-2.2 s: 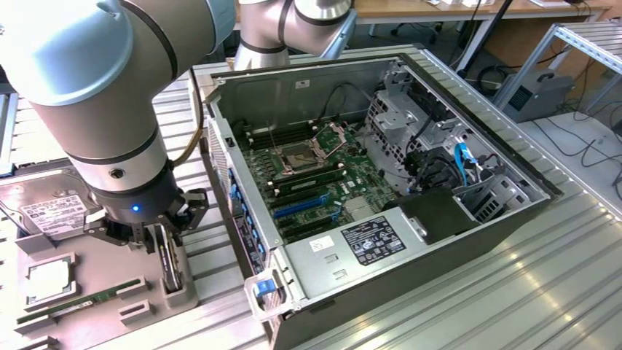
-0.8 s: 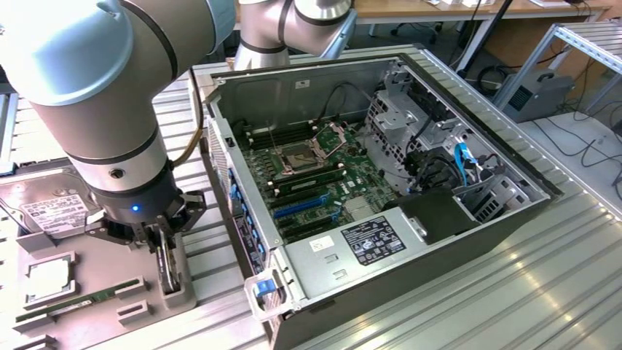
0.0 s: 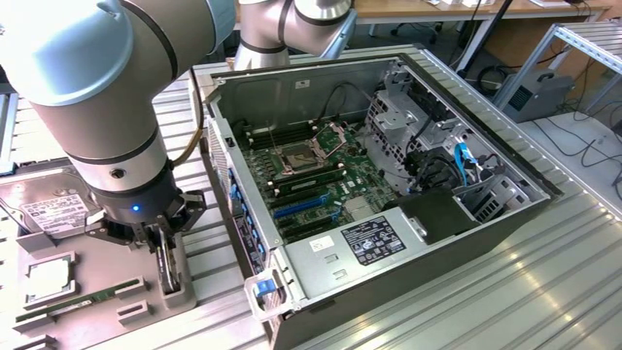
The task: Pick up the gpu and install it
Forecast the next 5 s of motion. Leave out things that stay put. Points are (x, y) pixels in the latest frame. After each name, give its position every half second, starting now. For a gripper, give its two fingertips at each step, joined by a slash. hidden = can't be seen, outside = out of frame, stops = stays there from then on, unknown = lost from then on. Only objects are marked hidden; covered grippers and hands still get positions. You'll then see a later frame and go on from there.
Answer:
graphics card: (165, 255) (165, 255) (165, 255) (165, 254) (164, 251) (162, 246) (160, 241) (157, 232) (154, 224) (152, 216) (150, 209)
gripper: (174, 240)/(160, 244) (174, 240)/(160, 244) (174, 240)/(160, 244) (173, 240)/(160, 243) (172, 236)/(158, 240) (170, 231)/(156, 235) (167, 224)/(153, 228) (164, 216)/(149, 220) (161, 205)/(145, 209) (159, 198)/(142, 202) (157, 191)/(140, 195)

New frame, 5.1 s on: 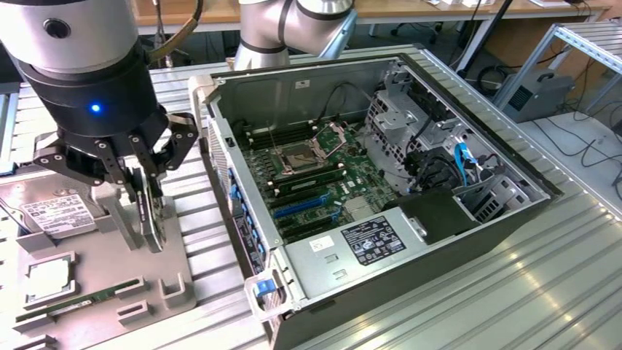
graphics card: (150, 207) (148, 198) (146, 191) (145, 185) (143, 175) (141, 166) (140, 159) (137, 148) (135, 142) (142, 139) (151, 136)
gripper: (156, 190)/(139, 194) (154, 182)/(136, 186) (152, 176)/(134, 180) (151, 171)/(132, 175) (149, 163)/(130, 167) (147, 155)/(128, 159) (145, 148)/(125, 152) (143, 139)/(122, 143) (141, 132)/(120, 136) stops

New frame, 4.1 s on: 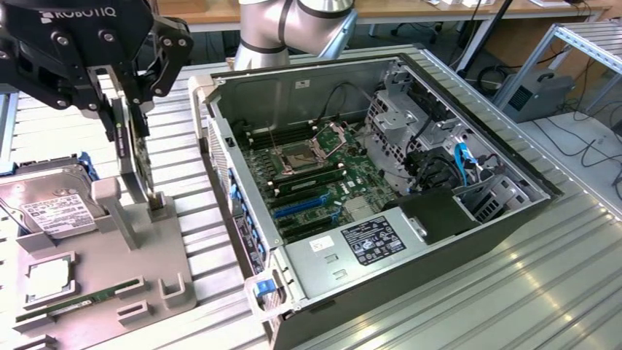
graphics card: (135, 141) (144, 138) (152, 136) (161, 133) (174, 130) (195, 126) (214, 122) (232, 120) (250, 117) (269, 114) (287, 112)
gripper: (141, 131)/(120, 134) (140, 129)/(119, 132) (145, 128)/(123, 132) (165, 124)/(145, 128) (185, 121)/(166, 124) (202, 118)/(183, 121) (218, 115)/(199, 118) (241, 111)/(224, 114) (257, 108)/(240, 111) (270, 106)/(254, 109) (288, 103)/(272, 105)

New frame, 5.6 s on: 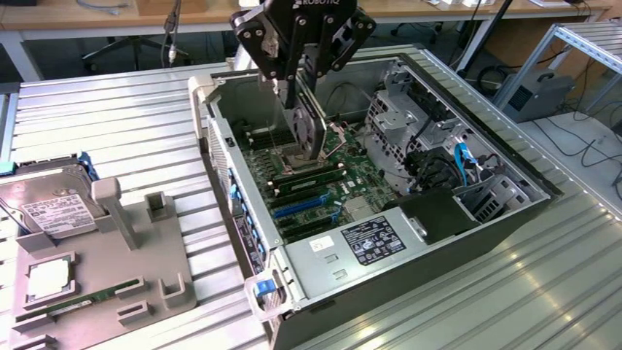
graphics card: (303, 108) (316, 105) (328, 102) (339, 99) (349, 97) (359, 95) (368, 93) (378, 91) (388, 89) (396, 87) (402, 86)
gripper: (304, 100)/(289, 103) (317, 98)/(302, 100) (330, 95)/(315, 98) (343, 93)/(329, 95) (355, 91)/(342, 93) (366, 89)/(353, 91) (375, 88)/(362, 90) (384, 86)/(372, 88) (394, 84)/(382, 86) (403, 83)/(391, 85) (409, 82)/(398, 84)

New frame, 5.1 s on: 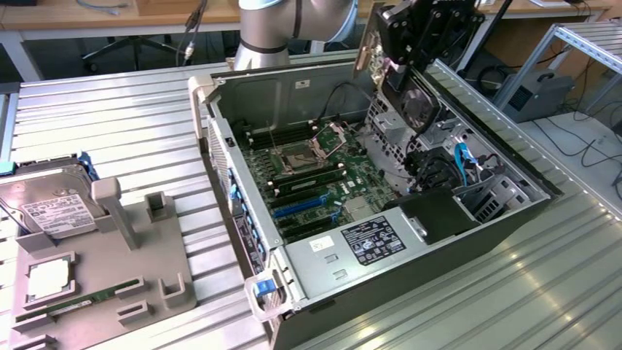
graphics card: (403, 86) (414, 84) (422, 82) (424, 82) (426, 82) (426, 82) (423, 87) (424, 88) stops
gripper: (411, 81)/(399, 83) (422, 79)/(411, 81) (429, 78)/(418, 80) (436, 77)/(426, 79) (437, 77)/(426, 79) (436, 77)/(426, 79) (432, 85)/(422, 87) (432, 86)/(422, 88) (438, 86)/(428, 87) stops

